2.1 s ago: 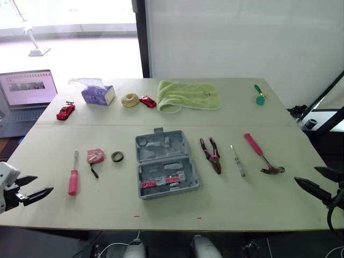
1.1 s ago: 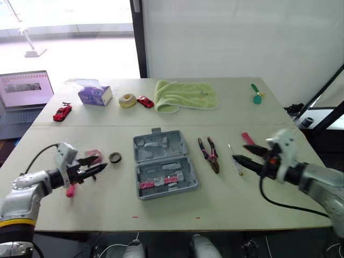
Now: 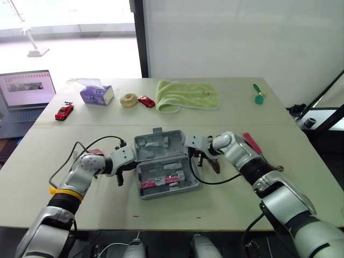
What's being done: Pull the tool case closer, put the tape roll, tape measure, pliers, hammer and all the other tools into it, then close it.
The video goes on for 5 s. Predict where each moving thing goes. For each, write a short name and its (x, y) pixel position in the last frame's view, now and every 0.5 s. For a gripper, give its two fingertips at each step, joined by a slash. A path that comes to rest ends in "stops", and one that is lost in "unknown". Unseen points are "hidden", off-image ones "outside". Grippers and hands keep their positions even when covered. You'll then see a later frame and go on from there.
grey plastic tool case: (166, 165) (167, 172) (163, 188) (161, 196) (162, 201) (163, 206) stops
left gripper: (137, 163)/(138, 165) (138, 167)/(140, 169) (133, 181)/(135, 183) (132, 188)/(133, 190) (133, 191)/(134, 193) (133, 195)/(135, 197) (133, 197)/(135, 199) (94, 181)/(97, 184) (34, 170)/(46, 175) (34, 178)/(52, 187) (79, 163)/(88, 178)
right gripper: (191, 152)/(190, 154) (191, 160)/(190, 163) (189, 176)/(188, 178) (189, 184)/(188, 187) (190, 189)/(189, 192) (191, 195)/(190, 197) (191, 195)/(190, 197) (247, 187)/(244, 192) (307, 178)/(295, 189) (296, 178)/(281, 195) (232, 160)/(223, 181)

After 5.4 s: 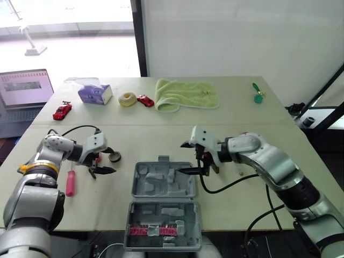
black tape roll: (117, 157) (117, 157) (117, 157) (129, 148) (141, 161) (144, 167) stops
left gripper: (114, 152)/(117, 171) (119, 154)/(121, 173) (119, 157)/(121, 161) (131, 150)/(133, 154) (142, 161)/(142, 166) (146, 167)/(145, 173) (148, 167)/(142, 178) (147, 160)/(140, 175) (146, 157)/(147, 166) (149, 156)/(149, 166) (149, 156)/(149, 165)
right gripper: (180, 146)/(177, 170) (189, 156)/(183, 179) (192, 156)/(186, 180) (191, 157)/(185, 180) (190, 159)/(183, 182) stops

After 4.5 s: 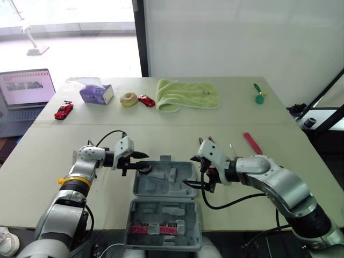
left gripper: (149, 156)/(149, 166) (149, 156)/(149, 165) (149, 159)/(149, 163) (148, 162)/(149, 166) (149, 167)/(149, 171) (149, 161)/(149, 164) (152, 161)/(151, 165) (124, 163)/(125, 168) (82, 163)/(87, 170) (78, 166)/(90, 173) (74, 170)/(92, 176)
right gripper: (190, 159)/(182, 181) (190, 159)/(182, 181) (190, 159)/(182, 181) (190, 159)/(182, 181) (190, 160)/(182, 182) (190, 160)/(182, 182) (190, 160)/(182, 182) (219, 162)/(207, 182) (256, 161)/(240, 178) (243, 153)/(229, 172) (230, 145)/(218, 165)

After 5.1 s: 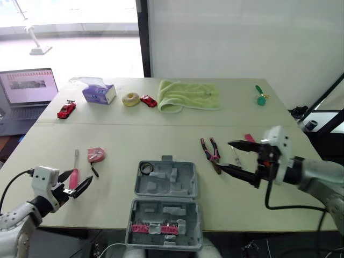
pink tape measure: (95, 156) (98, 154) (102, 153) (104, 156) (104, 167) (97, 195) (95, 199) (94, 198) (94, 198) (99, 192) (112, 178)
left gripper: (73, 170)/(92, 176) (83, 167)/(97, 171) (94, 164)/(101, 166) (102, 166)/(105, 168) (105, 177)/(109, 178) (90, 207)/(93, 209) (83, 208)/(89, 221) (82, 195)/(88, 219) (94, 185)/(92, 210) (101, 181)/(96, 205) (113, 167)/(109, 190)
right gripper: (227, 143)/(216, 164) (217, 144)/(207, 167) (207, 146)/(199, 169) (202, 148)/(195, 172) (206, 150)/(198, 174) (206, 147)/(198, 170) (202, 150)/(196, 175) (200, 154)/(195, 180) (202, 154)/(197, 179) (205, 153)/(198, 175) (199, 156)/(191, 177)

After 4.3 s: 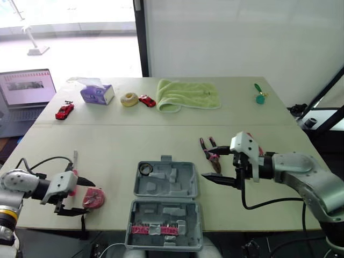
pink tape measure: (94, 198) (107, 184) (120, 170) (145, 167) (159, 167) (159, 166) (167, 171) (214, 196) (216, 204) (218, 207) (220, 207)
left gripper: (96, 186)/(90, 211) (108, 173)/(104, 196) (120, 159)/(117, 181) (144, 155)/(143, 178) (159, 155)/(157, 179) (159, 154)/(157, 177) (158, 156)/(155, 183) (140, 165)/(141, 192) (132, 176)/(129, 206) (131, 181)/(127, 213) (133, 185)/(129, 217)
right gripper: (207, 151)/(201, 175) (202, 155)/(194, 176) (196, 159)/(187, 178) (167, 154)/(167, 168) (156, 158)/(161, 164) (162, 163)/(164, 167) (172, 168)/(173, 172) (219, 192)/(221, 196) (220, 201)/(223, 205) (221, 206)/(224, 209) (222, 205)/(227, 210)

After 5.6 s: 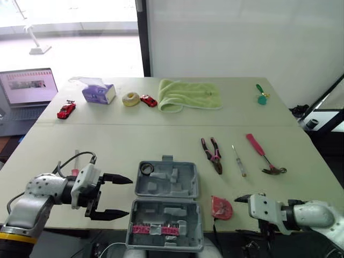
pink tape measure: (220, 207) (220, 206) (218, 206) (204, 165) (185, 175) (184, 173) (181, 171) stops
left gripper: (133, 182)/(130, 213) (132, 185)/(128, 217) (132, 183)/(129, 214) (128, 171)/(129, 197) (130, 168)/(132, 194) (130, 169)/(133, 195) (130, 171)/(132, 197) (131, 171)/(133, 197) stops
right gripper: (234, 200)/(235, 231) (220, 193)/(220, 220) (218, 196)/(216, 218) (204, 155)/(203, 176) (187, 166)/(185, 184) (183, 164)/(182, 182) (183, 161)/(180, 182) (183, 159)/(182, 175) (182, 162)/(181, 169) (181, 166)/(180, 169) (184, 170)/(182, 173)

